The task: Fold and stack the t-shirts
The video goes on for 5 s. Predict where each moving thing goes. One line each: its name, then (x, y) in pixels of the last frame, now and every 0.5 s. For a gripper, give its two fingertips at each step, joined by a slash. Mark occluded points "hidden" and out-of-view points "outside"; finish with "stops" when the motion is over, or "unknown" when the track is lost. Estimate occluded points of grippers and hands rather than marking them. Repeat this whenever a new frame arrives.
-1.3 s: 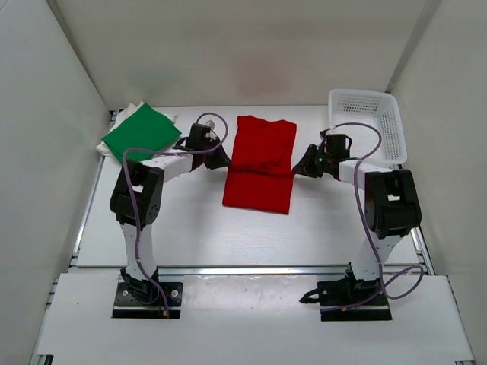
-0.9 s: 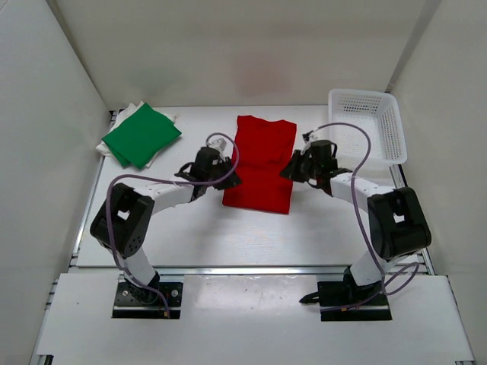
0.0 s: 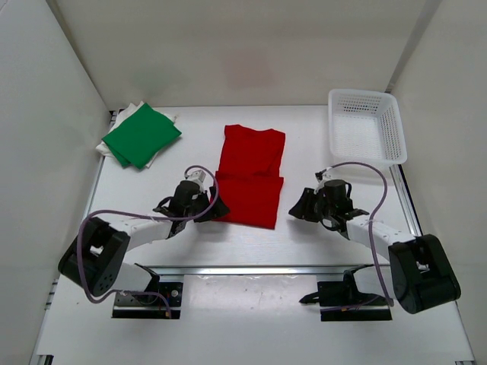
red t-shirt: (250, 176) (246, 179) (243, 182) (243, 189) (243, 198) (247, 175) (247, 170) (246, 172) (244, 174) (247, 169) (258, 155)
robot's left gripper: (213, 213)/(229, 210) (201, 210)/(214, 205) (194, 219)/(207, 216) (207, 221)/(207, 221) (208, 220)/(208, 220) (221, 151)/(221, 151) (208, 142)/(218, 138) (221, 175)/(230, 171) (206, 176)/(221, 167) (208, 180)/(220, 173) (240, 152)/(240, 152)
robot's right gripper: (289, 212)/(296, 213) (276, 224)/(284, 224) (259, 229)/(267, 228) (263, 232)/(264, 232) (267, 225)/(269, 224) (276, 151)/(278, 152) (275, 146)/(278, 147) (267, 182)/(269, 182) (265, 178)/(271, 180) (263, 172)/(272, 173) (276, 187)/(285, 189)

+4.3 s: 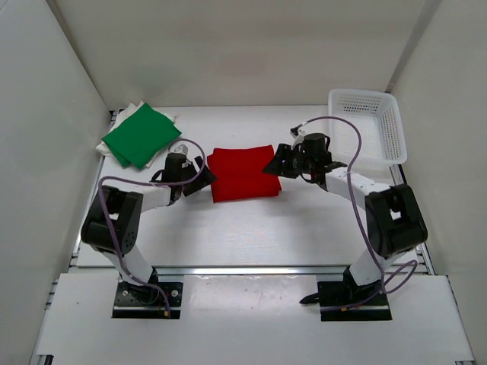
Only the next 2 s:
red t-shirt: (243, 174) (254, 161) (211, 138) (145, 121) (142, 125)
robot's left gripper: (201, 185)/(216, 178) (229, 169)/(229, 169) (218, 93)/(218, 93) (119, 165)/(126, 146) (163, 145)/(177, 131)
robot's right gripper: (262, 171)/(271, 172) (268, 179)/(278, 180) (280, 191)/(288, 193) (271, 198)/(280, 199) (264, 208)/(279, 209)

